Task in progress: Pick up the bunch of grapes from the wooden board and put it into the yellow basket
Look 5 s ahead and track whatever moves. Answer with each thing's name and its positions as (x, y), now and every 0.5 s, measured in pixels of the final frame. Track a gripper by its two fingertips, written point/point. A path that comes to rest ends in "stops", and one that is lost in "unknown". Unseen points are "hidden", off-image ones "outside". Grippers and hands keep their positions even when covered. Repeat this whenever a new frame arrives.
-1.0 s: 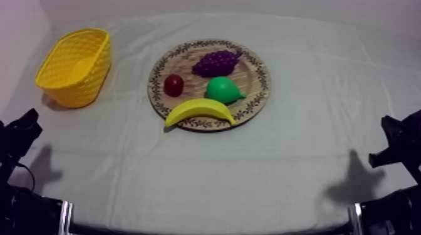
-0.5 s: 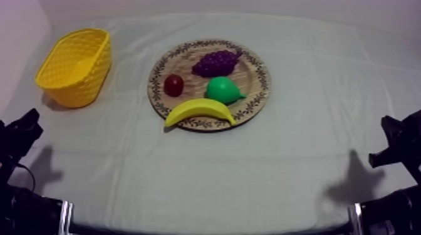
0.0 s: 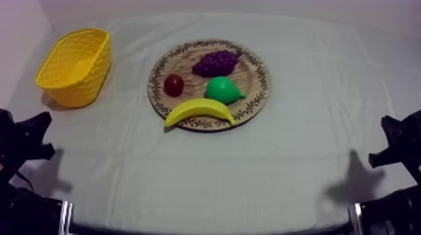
robot's left gripper: (48, 120)/(48, 120) (66, 115)/(66, 115) (105, 81)/(106, 81) (159, 44)/(160, 44) (203, 37)/(203, 37) (214, 31)/(217, 37) (212, 28)/(225, 52) (211, 37)/(225, 65) (210, 50)/(223, 75) (208, 60)/(221, 83) (210, 59)/(222, 78)

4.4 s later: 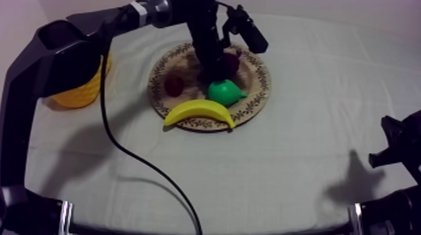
purple grape bunch: (219, 66) (219, 58) (220, 49) (187, 39) (133, 26) (79, 14) (63, 29) (63, 49) (75, 65) (81, 73) (77, 74)
robot's left gripper: (208, 59)/(222, 83) (209, 61)/(222, 79) (208, 48)/(222, 68) (187, 26)/(205, 45) (131, 9)/(152, 18) (71, 17)/(91, 20) (45, 32)/(65, 32) (56, 60)/(75, 61) (60, 66)/(87, 67) (57, 41)/(82, 42) (45, 24)/(54, 25)

